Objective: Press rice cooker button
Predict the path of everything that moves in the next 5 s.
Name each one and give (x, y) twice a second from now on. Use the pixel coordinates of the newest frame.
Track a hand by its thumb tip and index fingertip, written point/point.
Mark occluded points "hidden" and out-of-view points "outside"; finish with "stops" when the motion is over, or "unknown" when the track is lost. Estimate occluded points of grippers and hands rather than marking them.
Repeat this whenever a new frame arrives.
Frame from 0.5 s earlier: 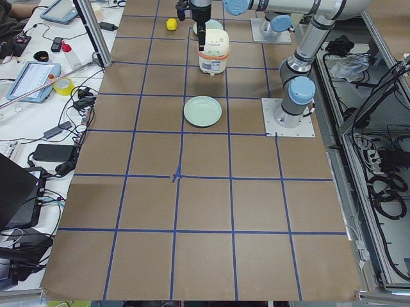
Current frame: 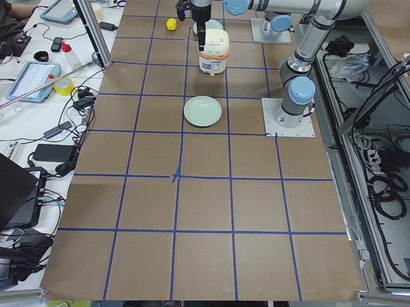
human hand: outside outside outside outside outside outside outside (335, 29)/(339, 33) (337, 39)/(341, 42) (340, 53)/(344, 56) (340, 55)/(345, 58)

